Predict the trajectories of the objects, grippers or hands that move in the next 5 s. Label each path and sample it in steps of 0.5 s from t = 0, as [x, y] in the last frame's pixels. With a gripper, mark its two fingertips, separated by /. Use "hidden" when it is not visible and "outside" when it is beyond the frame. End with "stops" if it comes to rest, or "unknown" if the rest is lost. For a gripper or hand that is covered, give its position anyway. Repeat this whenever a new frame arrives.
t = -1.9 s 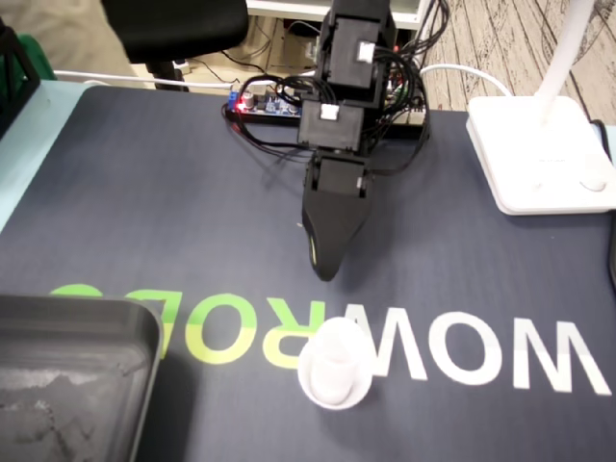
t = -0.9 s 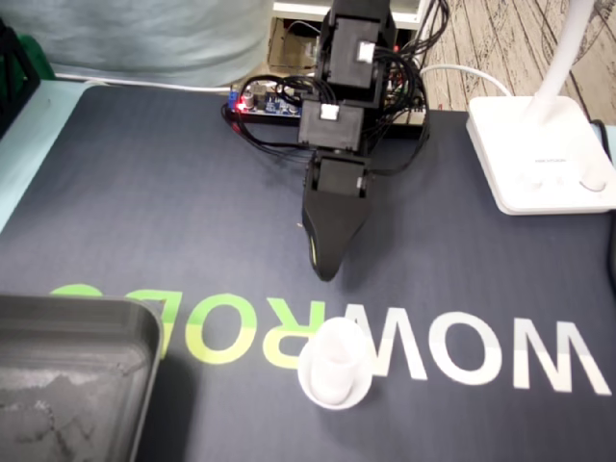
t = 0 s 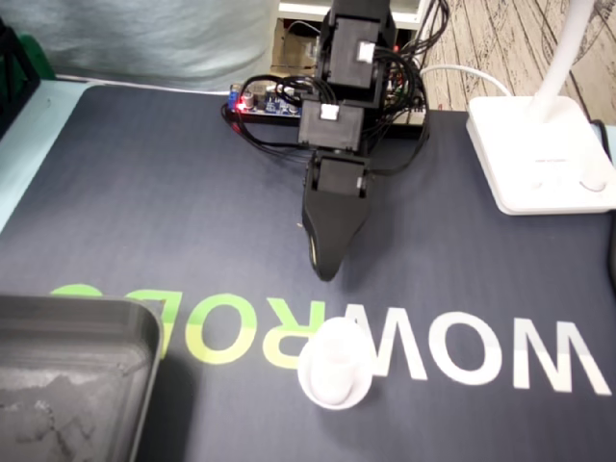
black robot gripper: [324, 275]/[327, 279] [324, 275]/[327, 279] [325, 276]/[328, 280] [324, 276]/[336, 279] [312, 264]/[371, 266] [302, 263]/[399, 265] [299, 310]/[397, 314] [295, 357]/[395, 363] [295, 389]/[393, 395] [295, 403]/[387, 410] [295, 408]/[373, 415]

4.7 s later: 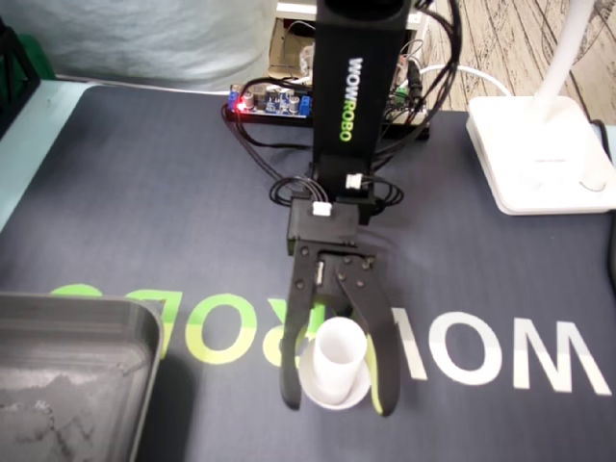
white plastic tube: [337, 361] [332, 358] [329, 357] [327, 359] [305, 354] [276, 348] [123, 364] hidden hidden hidden hidden
black robot gripper: [294, 407]/[384, 414] [295, 408]/[366, 416] [299, 409]/[353, 417] [304, 409]/[347, 416] [271, 406]/[320, 415] [229, 403]/[289, 413] [38, 424]/[67, 437] outside outside outside outside

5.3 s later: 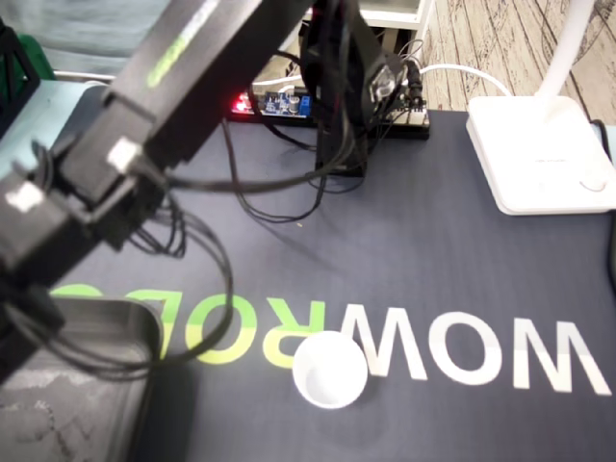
white plastic tube: hidden [107, 309] [239, 237] [316, 233] [341, 267] [343, 323] [344, 358] [345, 360] [346, 362] [343, 358] [338, 353]
black robot gripper: outside [110, 286]/[131, 289] [191, 278]/[223, 284] [284, 276]/[327, 284] [312, 316]/[357, 323] [314, 377]/[358, 383] [316, 415]/[360, 420] [319, 417]/[361, 422] [322, 420]/[363, 424] [326, 371]/[383, 364] [330, 310]/[408, 289]

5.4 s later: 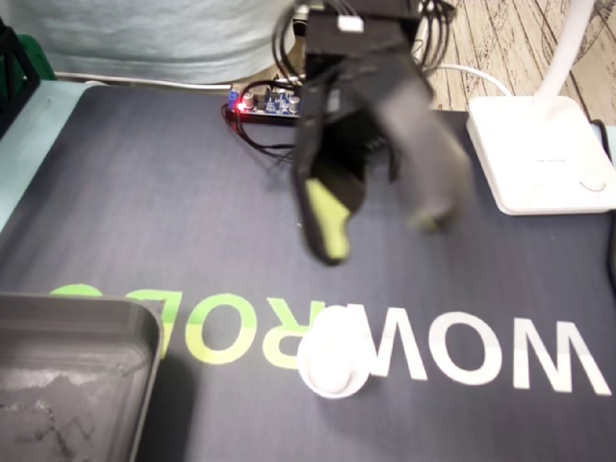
black robot gripper: [334, 261]/[428, 228] [327, 268]/[379, 252] [319, 276]/[329, 276] [317, 275]/[318, 279] stops

